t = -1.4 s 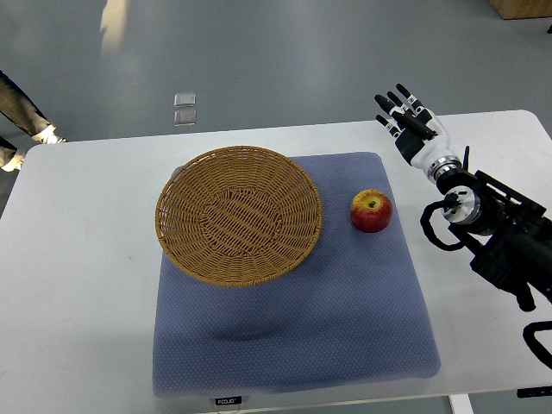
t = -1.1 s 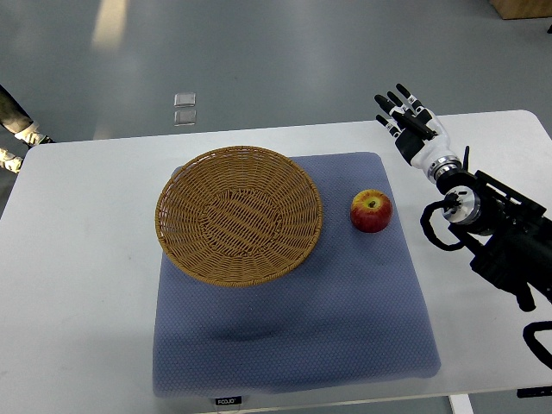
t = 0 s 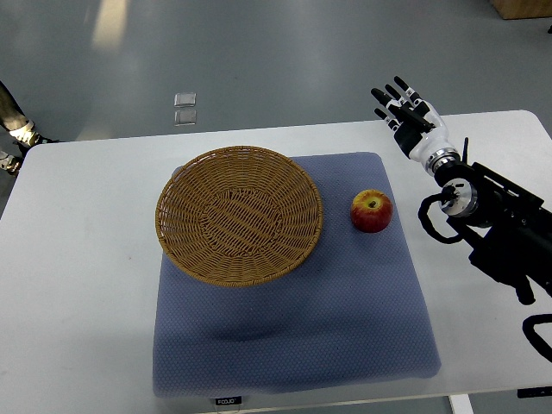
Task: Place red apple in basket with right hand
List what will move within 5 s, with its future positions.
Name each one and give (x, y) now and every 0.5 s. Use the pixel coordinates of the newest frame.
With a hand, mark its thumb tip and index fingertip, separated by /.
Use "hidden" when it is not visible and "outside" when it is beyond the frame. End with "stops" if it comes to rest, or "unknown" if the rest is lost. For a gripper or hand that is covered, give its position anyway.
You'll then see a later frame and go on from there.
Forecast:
red apple: (371, 211) (371, 211) (371, 211) (371, 211) (371, 211) (370, 211) (368, 209) (356, 173) (302, 127) (223, 161) (247, 187)
white and black five-fingered robot hand: (373, 91)/(396, 78) (371, 91)/(389, 56) (372, 146)/(358, 93) (378, 210)/(337, 160) (386, 237)/(338, 196) (383, 233)/(338, 198) (376, 228)/(341, 202) (363, 192)/(329, 168) (310, 150)/(275, 125) (232, 181)/(194, 157) (253, 207)/(221, 182)

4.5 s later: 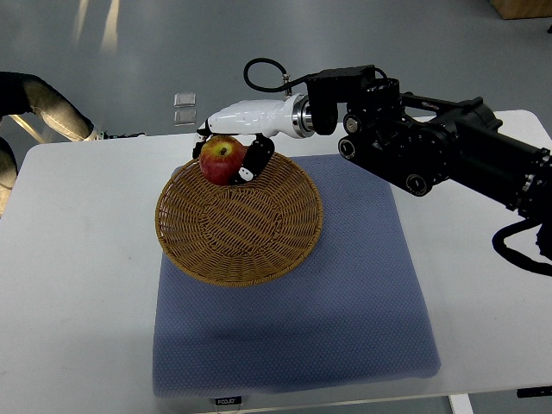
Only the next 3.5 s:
red apple: (223, 160) (247, 187) (243, 196) stops
white and black five-fingered robot hand: (232, 181)/(194, 157) (253, 207)/(221, 182) (257, 209)/(217, 176) (263, 196)/(220, 155) (281, 165)/(247, 123) (310, 137)/(296, 106) (338, 109)/(345, 88) (355, 92)/(373, 78)

